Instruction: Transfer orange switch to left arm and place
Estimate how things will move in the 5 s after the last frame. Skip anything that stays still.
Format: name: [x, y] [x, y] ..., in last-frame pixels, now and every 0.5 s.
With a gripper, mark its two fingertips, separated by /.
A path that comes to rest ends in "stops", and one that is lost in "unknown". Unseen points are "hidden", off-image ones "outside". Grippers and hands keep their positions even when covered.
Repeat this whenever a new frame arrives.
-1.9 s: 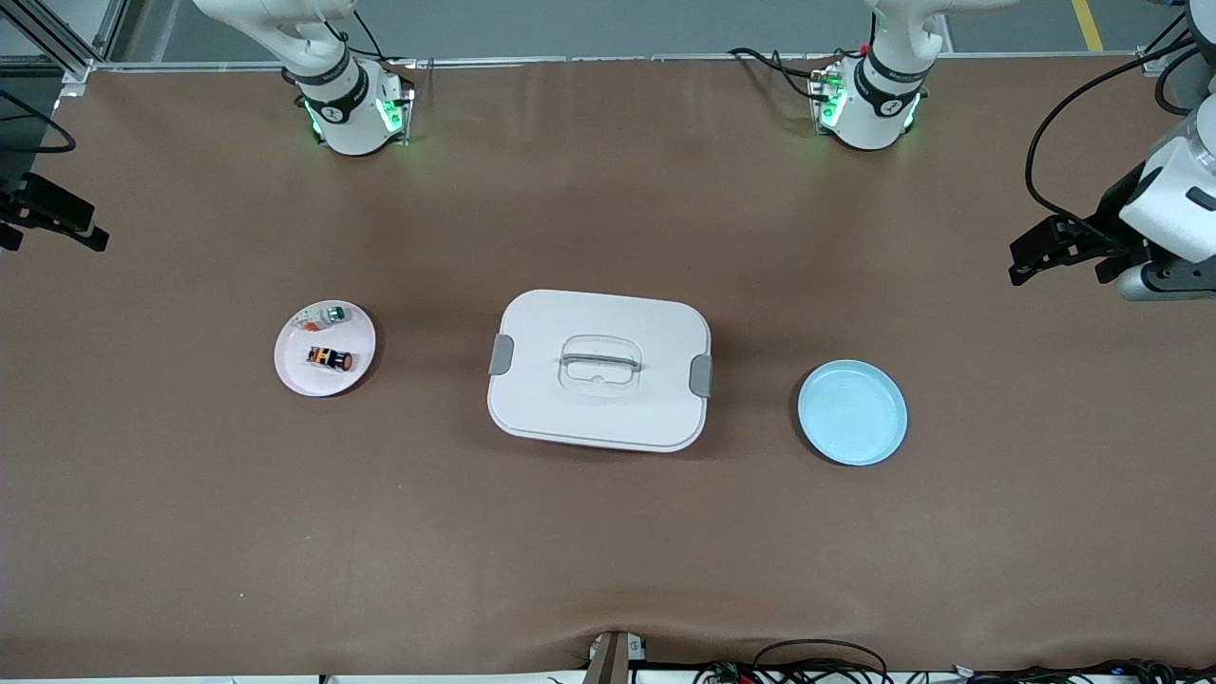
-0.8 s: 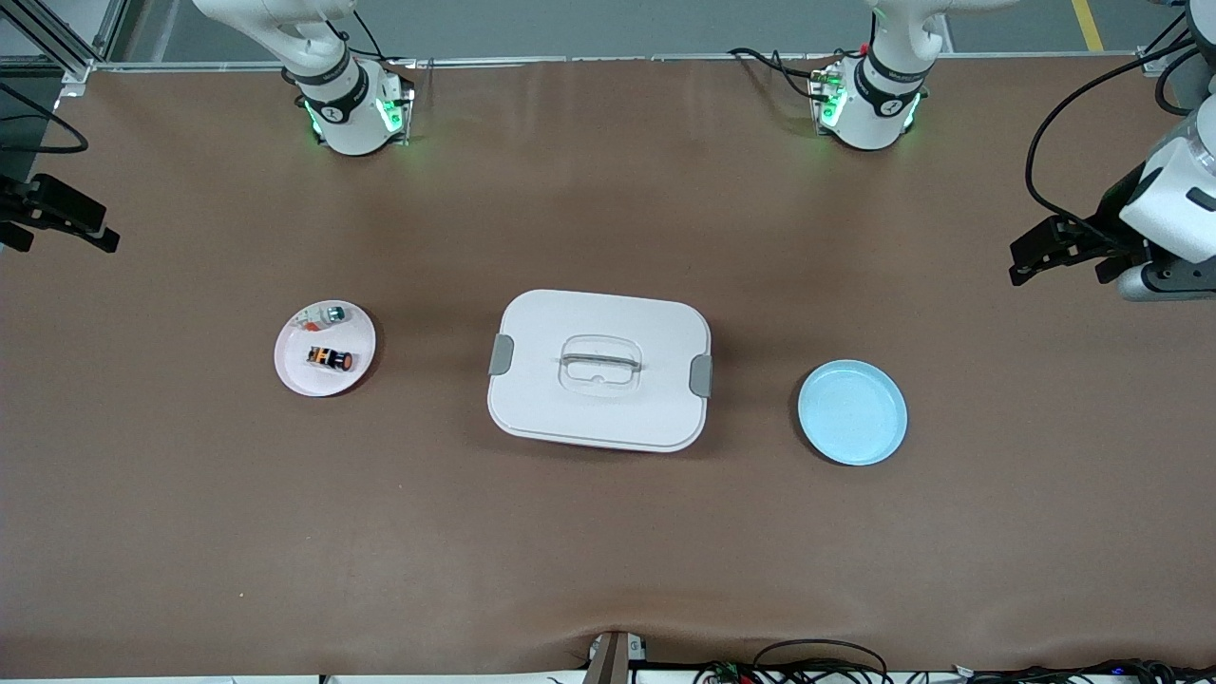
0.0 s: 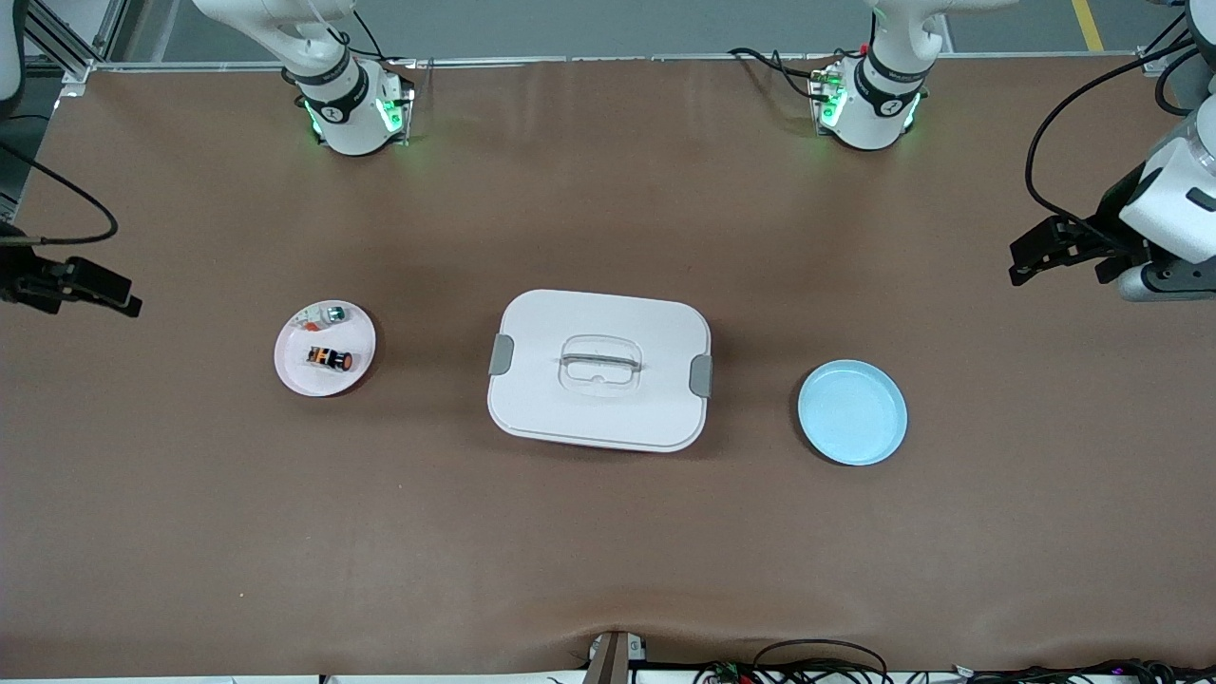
robot's left gripper: [1015, 279]/[1095, 277] [1015, 279]/[1094, 277] [1015, 280]/[1094, 277] [1015, 280]/[1094, 278] [1015, 280]/[1094, 278] [1015, 280]/[1094, 278] [1015, 280]/[1094, 278] [1014, 280]/[1093, 278] [1014, 281]/[1093, 278] [1014, 281]/[1093, 278] [989, 279]/[1065, 280]
robot's right gripper: [59, 305]/[134, 308] [100, 345]/[169, 350] [179, 357]/[236, 368] [239, 363]/[289, 372] [267, 364]/[317, 371] [287, 363]/[334, 370] [299, 359]/[345, 365] [302, 355]/[347, 361] stops

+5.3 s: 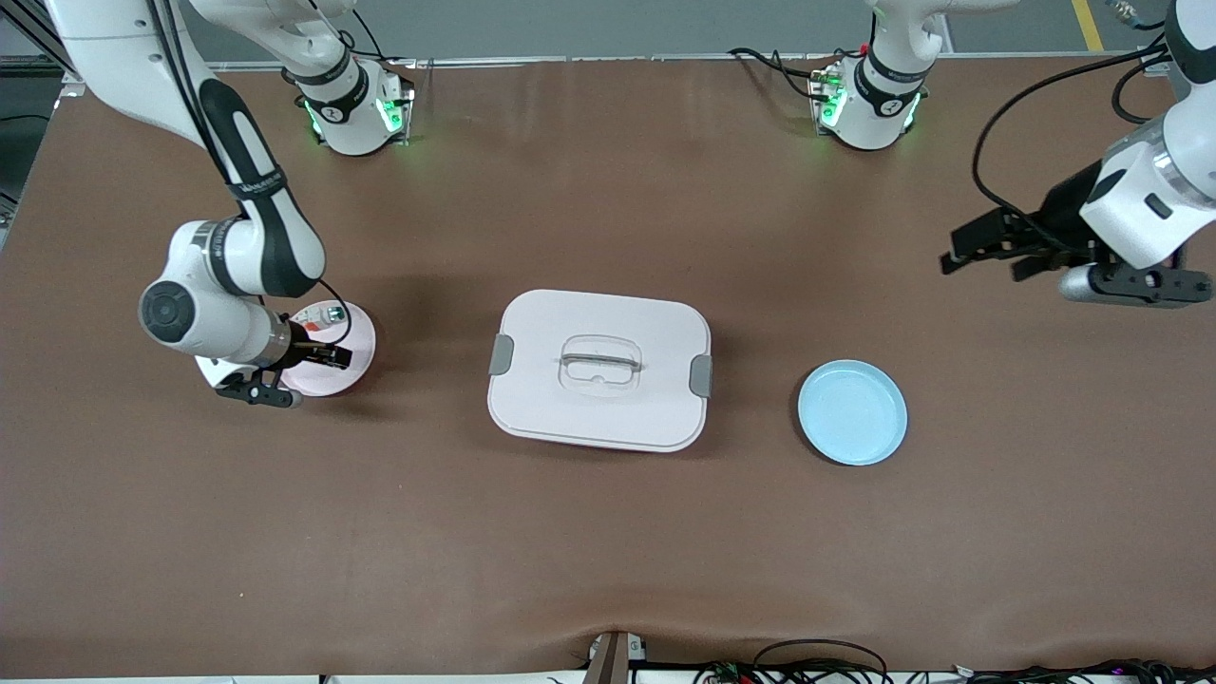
orange and black switch: [329, 355] [348, 353] [385, 348] [447, 340] [508, 332] [561, 323] [592, 313] [598, 310] [601, 309] stops
robot's left gripper: [947, 269]/[1013, 275] [827, 235]/[874, 254] [724, 242]/[764, 262] [645, 253]/[686, 268] [622, 271]/[663, 283] [599, 276]/[642, 287] [574, 278]/[618, 289] [581, 291]/[624, 300] [583, 296]/[619, 302] [589, 301]/[609, 305] [589, 302]/[608, 306]
robot's right gripper: [308, 354]/[343, 360] [325, 341]/[356, 354] [385, 331]/[408, 361] [450, 310]/[463, 354] [511, 302]/[518, 352] [563, 302]/[568, 353] [597, 281]/[599, 335] [603, 275]/[605, 330] [606, 275]/[607, 330] [610, 283]/[611, 338] [610, 283]/[611, 350]

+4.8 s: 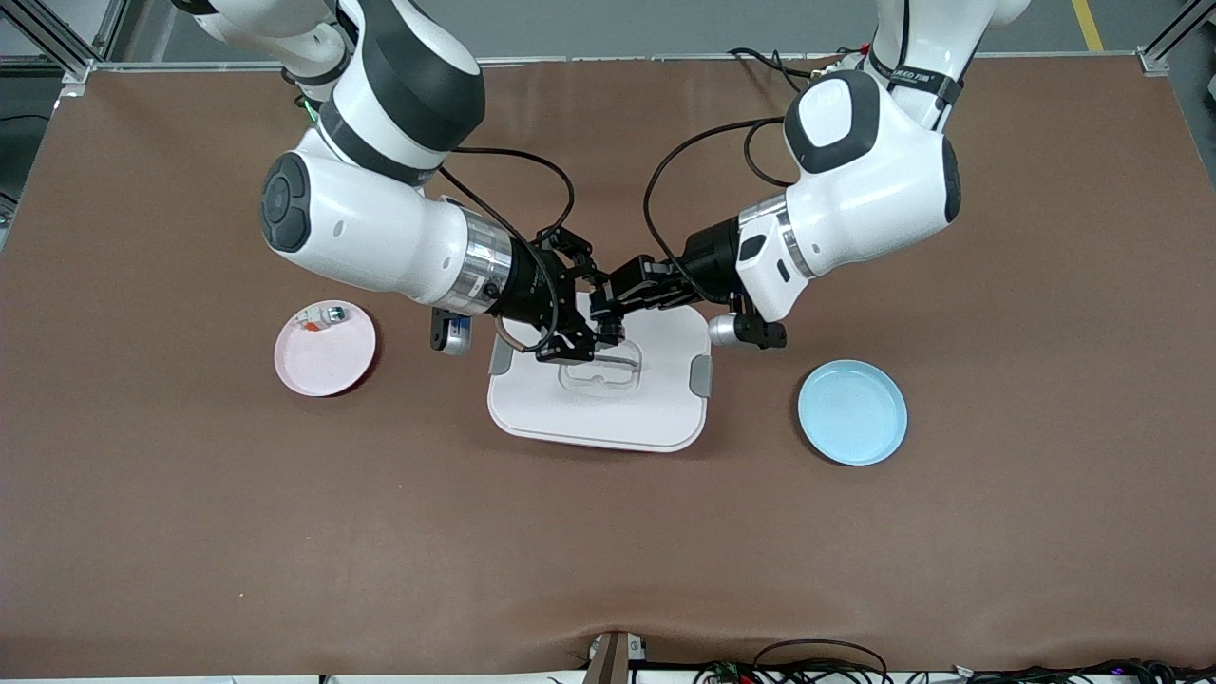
orange and black switch: [608, 317] [606, 313] [632, 302] [672, 281] [746, 271] [807, 293] [866, 321] [924, 349] [909, 377] [903, 382] [886, 391]
robot's left gripper: [591, 304]/[610, 308] [589, 302]/[608, 306] [616, 288]/[637, 294] [658, 267]/[682, 273] [726, 259]/[754, 261] [822, 278]/[845, 263] [894, 318]/[908, 293] [925, 367]/[929, 339] [910, 395]/[911, 369] [906, 398]/[906, 375] [877, 402]/[878, 379]
robot's right gripper: [611, 286]/[613, 340] [606, 283]/[609, 355] [551, 285]/[572, 350] [437, 294]/[481, 341] [303, 302]/[365, 325] [181, 321]/[251, 321] [112, 334]/[183, 326] [124, 332]/[196, 329] [79, 320]/[156, 320] [51, 304]/[133, 304] [64, 292]/[142, 292]

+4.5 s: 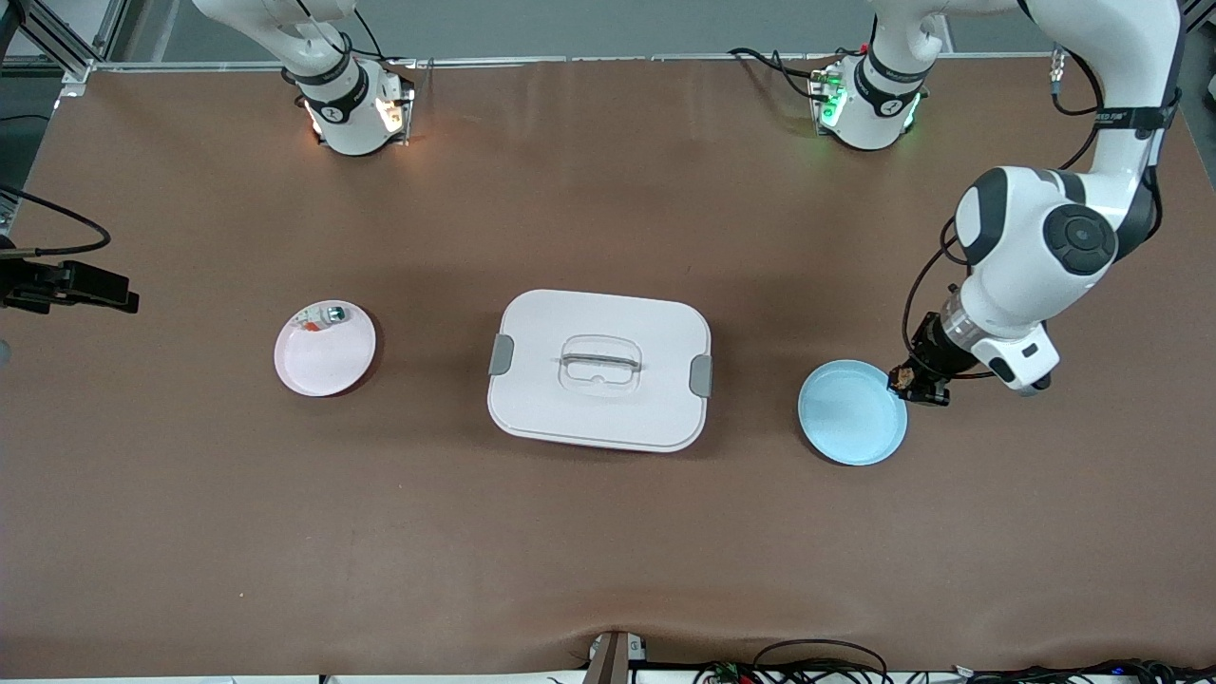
orange and black switch: [903, 382] [885, 391] [868, 401] [857, 403] stops
robot's left gripper: [905, 397]/[905, 374] [876, 402]/[877, 380] [860, 414]/[862, 392] [849, 412]/[851, 391] [852, 421]/[856, 390] [886, 429]/[906, 383] [905, 404]/[951, 384] [923, 405]/[979, 396] [952, 375]/[1013, 366] [992, 312]/[1062, 309] [1017, 274]/[1092, 272]
robot's right gripper: [51, 304]/[133, 304] [64, 291]/[143, 290] [61, 284]/[139, 283] [47, 285]/[126, 286] [47, 287]/[126, 287] [48, 287]/[127, 288] [41, 283]/[122, 284] [43, 279]/[121, 278] [37, 275]/[116, 275] [23, 274]/[104, 273] [30, 264]/[110, 264]

